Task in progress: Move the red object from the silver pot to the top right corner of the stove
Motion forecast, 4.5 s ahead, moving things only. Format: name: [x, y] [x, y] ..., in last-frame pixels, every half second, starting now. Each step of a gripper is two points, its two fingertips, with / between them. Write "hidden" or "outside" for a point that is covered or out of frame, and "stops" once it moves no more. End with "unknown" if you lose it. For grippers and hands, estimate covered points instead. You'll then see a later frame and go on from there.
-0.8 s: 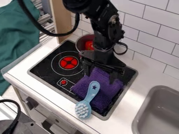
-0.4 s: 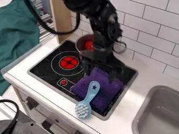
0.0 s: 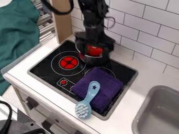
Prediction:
red toy tomato half: [93, 49] [93, 48] [93, 48] [94, 49] [93, 48] [105, 45] [122, 49] [126, 59] [126, 64] [125, 68]
black robot gripper: [82, 54]/[105, 60] [82, 47]/[103, 51] [83, 48]/[103, 51] [85, 51]/[104, 53] [83, 51]/[102, 54] [95, 49]/[114, 54] [111, 53]/[131, 59] [115, 59]/[136, 67] [116, 60]/[136, 68] [116, 61]/[136, 69]

